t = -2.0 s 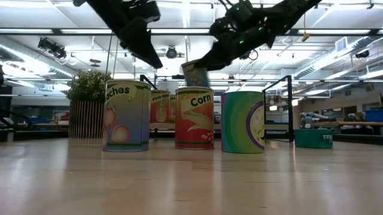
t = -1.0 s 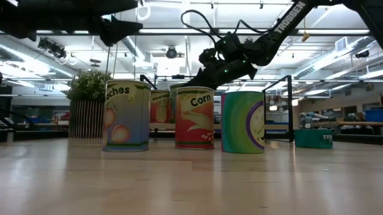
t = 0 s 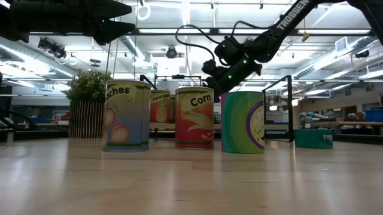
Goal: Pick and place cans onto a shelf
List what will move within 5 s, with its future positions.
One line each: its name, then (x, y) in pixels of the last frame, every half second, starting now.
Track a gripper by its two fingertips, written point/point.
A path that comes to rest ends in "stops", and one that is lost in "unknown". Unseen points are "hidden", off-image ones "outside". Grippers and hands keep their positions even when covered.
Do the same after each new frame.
robot's left gripper: (136, 27)/(132, 10) (136, 28)/(132, 11) (136, 28)/(132, 11) (135, 29)/(133, 13) (131, 44)/(136, 33) (118, 59)/(132, 51) (117, 67)/(133, 58) stops
robot's right gripper: (191, 105)/(197, 106) (190, 105)/(201, 101) (188, 101)/(199, 97) (185, 96)/(198, 92) (181, 91)/(193, 84) (174, 74)/(183, 69) (161, 56)/(171, 57) (152, 76)/(156, 75) (152, 79)/(156, 80) (154, 86)/(157, 87) (150, 93)/(154, 93)

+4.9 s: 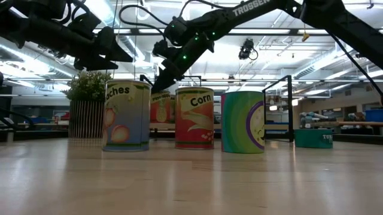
robot's left gripper: (119, 66)/(133, 59) (119, 66)/(133, 59) (119, 66)/(133, 59) (122, 67)/(135, 58) (124, 71)/(129, 61) (126, 73)/(125, 61) (125, 73)/(126, 61) (125, 74)/(126, 61) (125, 75)/(125, 62) (125, 75)/(126, 62) (109, 99)/(104, 86)
robot's right gripper: (150, 92)/(153, 92) (155, 95)/(158, 95) (157, 92)/(160, 92) (155, 68)/(157, 73) (136, 53)/(138, 64) (105, 47)/(123, 59) (106, 73)/(128, 80) (107, 77)/(129, 82) (145, 49)/(159, 61) (150, 89)/(162, 91) (142, 105)/(153, 106)

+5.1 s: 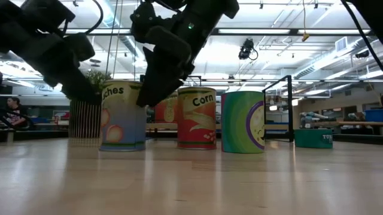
peaches can: (123, 116) (121, 117) (123, 117) (124, 118) (124, 118) (124, 118) (134, 111) (172, 95) (189, 96) (192, 102) (191, 106)
robot's left gripper: (102, 105)/(95, 93) (102, 117)/(95, 106) (108, 115)/(102, 103) (108, 114)/(103, 102) (101, 122)/(96, 112) (107, 118)/(107, 109) (109, 116)/(109, 106) stops
robot's right gripper: (140, 104)/(151, 105) (140, 105)/(152, 103) (149, 103)/(158, 102) (149, 106)/(158, 99) (146, 104)/(152, 105) (124, 100)/(132, 104) (119, 101)/(126, 103) (164, 81)/(165, 81) (185, 86)/(190, 86) (181, 96)/(188, 97) (181, 96)/(189, 96)

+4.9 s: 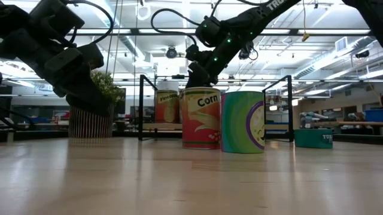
red corn can: (201, 118) (201, 118) (201, 118) (201, 118) (201, 118) (201, 118) (202, 119) (204, 104) (206, 86) (210, 91) (213, 102)
robot's right gripper: (182, 96)/(189, 97) (177, 92)/(186, 92) (185, 80)/(193, 79) (222, 95)/(227, 92) (187, 64)/(188, 72) (176, 94)/(176, 95) (192, 104)/(191, 103) (194, 109)/(194, 107) (198, 81)/(203, 82) (202, 87)/(205, 85) (205, 97)/(210, 97)

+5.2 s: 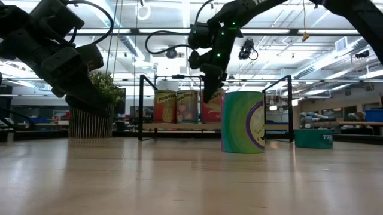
robot's right gripper: (205, 102)/(209, 102) (204, 94)/(211, 96) (219, 85)/(225, 85) (224, 100)/(230, 94) (218, 102)/(225, 96) (233, 85)/(240, 81) (219, 57)/(223, 61) (211, 52)/(204, 61) (217, 79)/(210, 86) (224, 104)/(214, 105) (201, 78)/(201, 79)

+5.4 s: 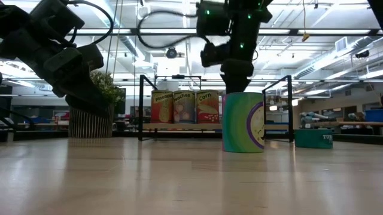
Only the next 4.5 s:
small red-labelled can: hidden (252, 125) (241, 103) (234, 106) (227, 108) stops
robot's left gripper: (108, 117)/(108, 107) (108, 117)/(107, 107) (109, 117)/(108, 107) (109, 116)/(107, 107) (113, 112)/(112, 106) stops
robot's right gripper: (227, 111)/(228, 108) (245, 122)/(245, 120) (238, 105)/(239, 105) (229, 97)/(232, 97) (216, 105)/(217, 106) (220, 107)/(220, 107) (235, 106)/(235, 105) (225, 106)/(227, 104) (218, 105)/(222, 103) (232, 106)/(235, 102)

